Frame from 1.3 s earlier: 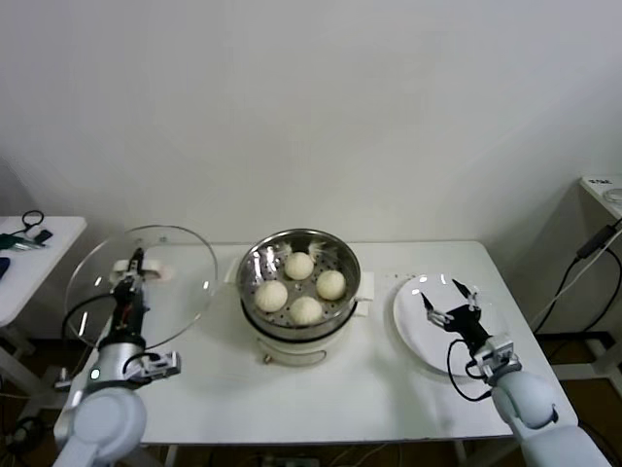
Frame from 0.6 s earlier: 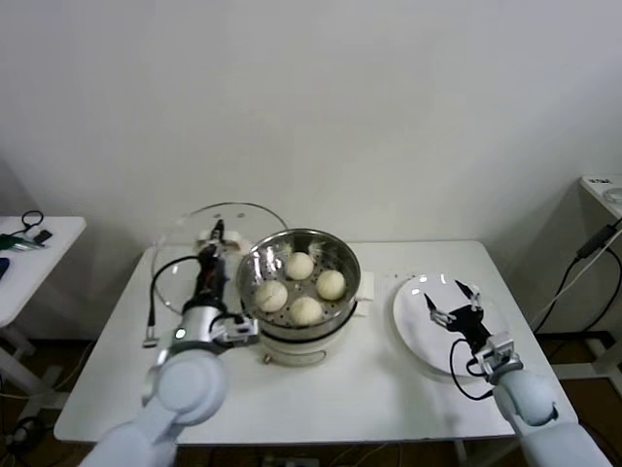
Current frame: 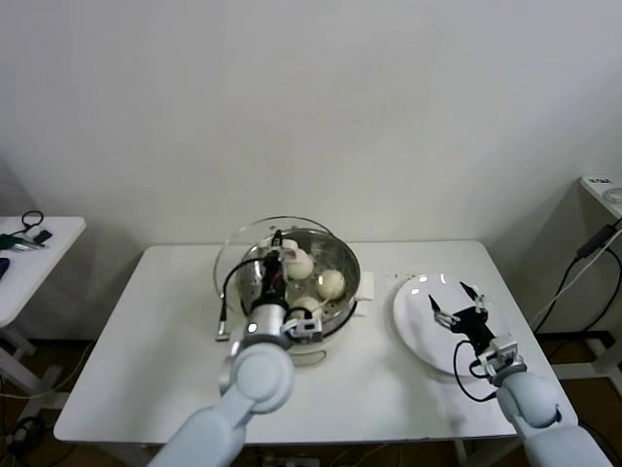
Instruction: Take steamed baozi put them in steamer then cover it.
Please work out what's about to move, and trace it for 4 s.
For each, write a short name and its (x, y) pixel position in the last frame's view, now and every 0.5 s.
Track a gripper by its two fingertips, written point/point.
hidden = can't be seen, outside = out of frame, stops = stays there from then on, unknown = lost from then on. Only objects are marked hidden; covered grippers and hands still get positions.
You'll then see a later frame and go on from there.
glass lid with white handle: (278, 270) (298, 274) stops
robot's left gripper: (274, 230)/(274, 233) (295, 233)/(296, 236) (297, 239)/(297, 242) (298, 241)/(298, 243) (297, 242)/(298, 247) (292, 234)/(295, 256) (280, 241)/(288, 270) (206, 249)/(232, 276) (147, 283)/(193, 294)

